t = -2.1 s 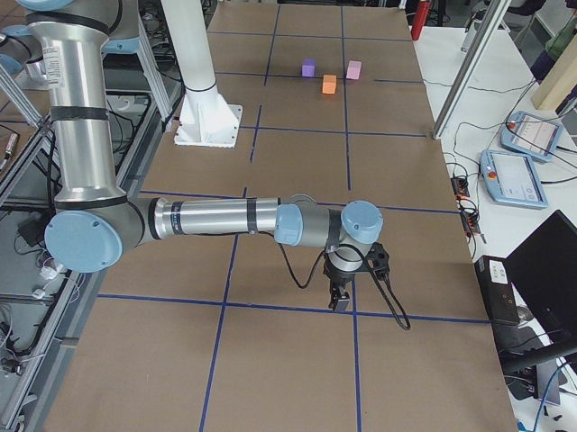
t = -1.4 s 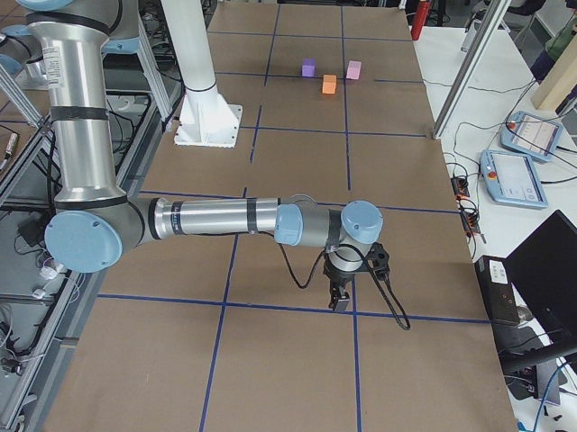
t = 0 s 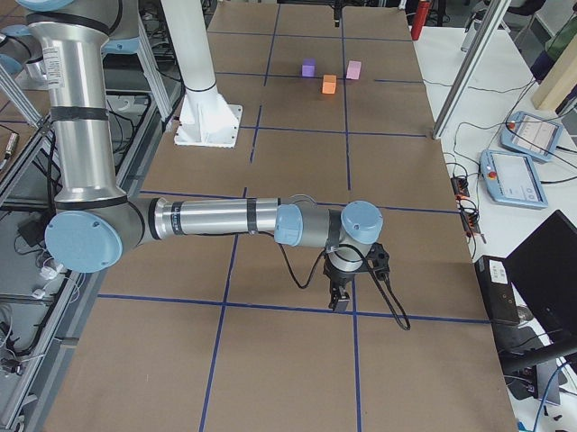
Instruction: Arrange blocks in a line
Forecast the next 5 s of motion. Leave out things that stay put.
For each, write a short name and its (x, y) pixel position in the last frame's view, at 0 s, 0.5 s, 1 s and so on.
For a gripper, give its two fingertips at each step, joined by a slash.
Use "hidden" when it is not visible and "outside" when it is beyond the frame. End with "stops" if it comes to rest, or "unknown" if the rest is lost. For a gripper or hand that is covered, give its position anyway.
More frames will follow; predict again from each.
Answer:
orange block: (329, 85) (329, 85) (329, 85) (329, 85) (329, 85) (329, 85) (329, 85) (330, 83) (335, 78) (336, 71) (335, 62)
robot's left gripper: (333, 22)/(331, 30) (331, 45)/(331, 53) (329, 65)/(329, 73) (327, 73)/(329, 81) (324, 75)/(327, 84) (323, 77)/(325, 86) (320, 81)/(322, 90) (321, 84)/(322, 93) (323, 85)/(324, 91) (334, 60)/(335, 65) (326, 52)/(325, 58)

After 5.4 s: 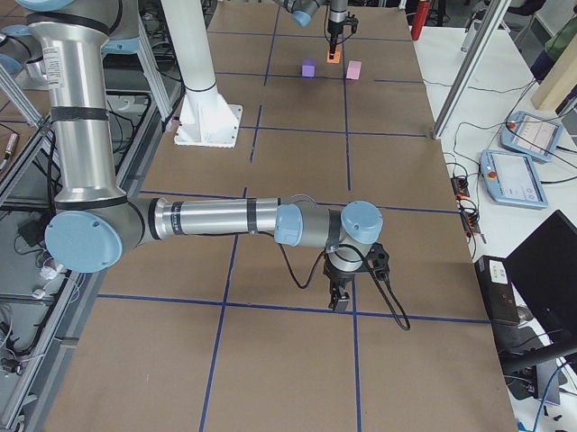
orange block: (334, 54) (334, 57) (335, 60) (335, 63) (334, 65) (333, 67) stops
robot's left gripper: (327, 56)/(326, 62) (329, 61)/(328, 67) (328, 65)/(328, 71) (327, 67)/(327, 73) (326, 68)/(325, 74) (324, 69)/(324, 75) (323, 70)/(323, 76) (323, 68)/(323, 76) (324, 67)/(323, 75) (327, 61)/(326, 69) (332, 44)/(333, 52)

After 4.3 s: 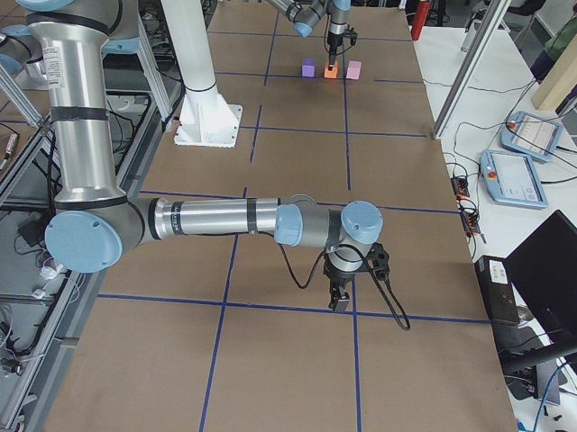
robot's left gripper: (325, 64)/(325, 73) (331, 49)/(331, 58) (339, 28)/(340, 36) outside/(338, 7) outside outside stops

